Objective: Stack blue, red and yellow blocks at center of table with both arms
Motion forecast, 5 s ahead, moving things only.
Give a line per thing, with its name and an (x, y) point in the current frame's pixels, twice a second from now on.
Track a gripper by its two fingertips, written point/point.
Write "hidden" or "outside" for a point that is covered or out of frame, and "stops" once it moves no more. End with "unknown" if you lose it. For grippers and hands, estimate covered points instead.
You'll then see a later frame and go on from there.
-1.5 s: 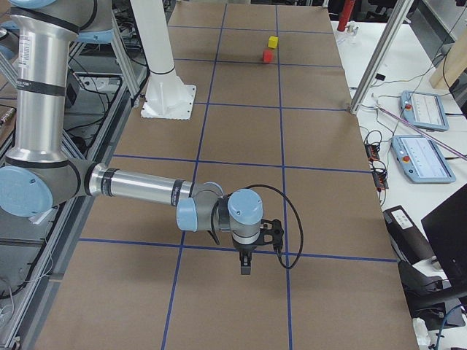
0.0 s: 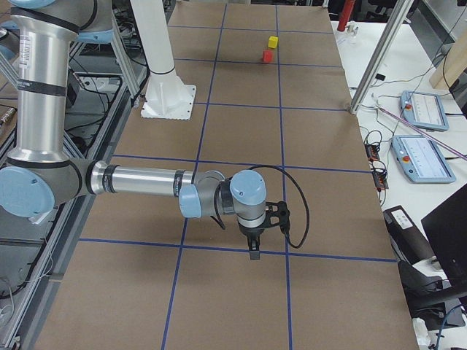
blue block: hidden hidden hidden (252, 216) (252, 216) (252, 216) (252, 212) (259, 174) (265, 136) (267, 112) (262, 105)
robot's right gripper: (253, 229)/(255, 255) (258, 222)/(262, 248) (261, 198)/(258, 222) (255, 198)/(249, 218) (253, 203)/(248, 222) (252, 206)/(248, 225) (254, 208)/(252, 219) (275, 170)/(277, 180) (275, 124)/(278, 133) (264, 103)/(264, 110) (259, 98)/(260, 104)

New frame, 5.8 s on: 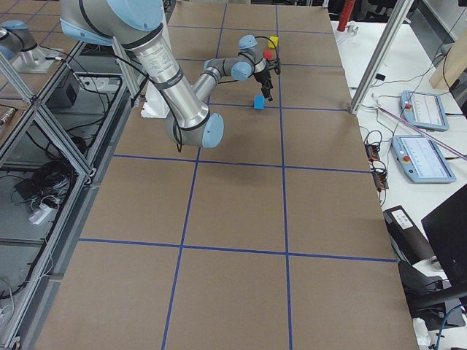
red block: (267, 56) (267, 56) (267, 56) (267, 56) (267, 56) (267, 56) (268, 56) (269, 55) (268, 61) (265, 74) (262, 87)
robot's left gripper: outside outside (278, 1)/(273, 5) (273, 32)/(273, 37) (272, 48)/(272, 54) (269, 53)/(269, 60) (268, 56)/(268, 61) (269, 52)/(269, 57) (269, 66)/(269, 72) (261, 82)/(261, 88) (263, 89)/(263, 96)
robot's right gripper: (272, 89)/(272, 101) (309, 96)/(312, 110) (317, 132)/(327, 149) (297, 185)/(308, 207) (286, 201)/(296, 225) (286, 201)/(296, 225) (286, 201)/(296, 225) (286, 203)/(295, 227) (286, 205)/(294, 230) (283, 211)/(290, 236) (276, 215)/(282, 240)

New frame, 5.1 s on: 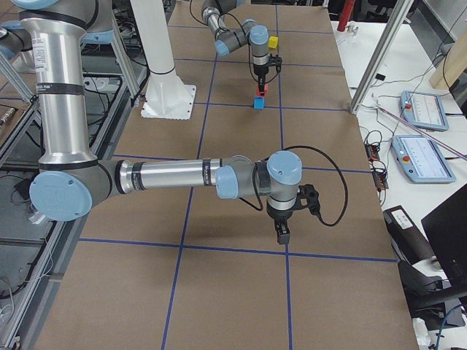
robot's left gripper: (263, 90)/(262, 96) (261, 92)/(260, 98) (261, 92)/(260, 98) (262, 86)/(260, 97) (268, 58)/(265, 67) (271, 25)/(266, 33) (266, 21)/(260, 28) (266, 28)/(262, 34) (275, 34)/(271, 40) stops

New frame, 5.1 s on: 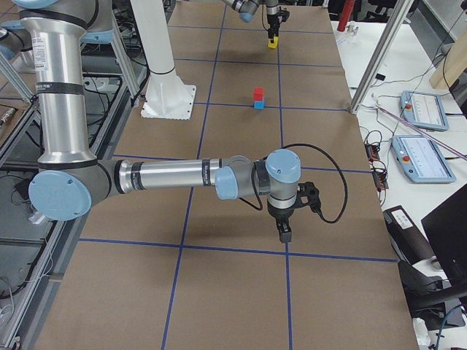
yellow block: (273, 42) (274, 45) (275, 47) (273, 55) (263, 75) (259, 83) stops
robot's left gripper: (276, 38)/(272, 45) (274, 44)/(271, 48) (280, 40)/(277, 44) (272, 57)/(271, 62) (263, 78)/(262, 84) (260, 82)/(259, 88) (260, 82)/(258, 89) (262, 63)/(259, 73) (274, 14)/(267, 23) outside outside
robot's right gripper: (276, 214)/(283, 239) (276, 214)/(283, 239) (276, 214)/(283, 239) (276, 214)/(283, 239) (276, 214)/(283, 239) (276, 215)/(282, 240) (275, 216)/(281, 240) (274, 217)/(280, 241) (270, 220)/(275, 245) stops

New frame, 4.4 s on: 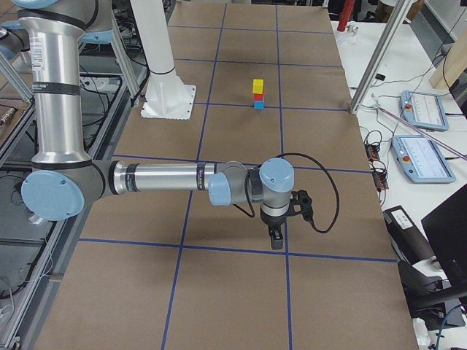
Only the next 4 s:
robot's right gripper: (270, 220)/(275, 245) (269, 220)/(275, 244) (269, 220)/(275, 244) (269, 220)/(275, 244) (269, 219)/(274, 244) (271, 217)/(277, 242) (276, 212)/(280, 238) (270, 210)/(273, 235) (270, 206)/(273, 231)

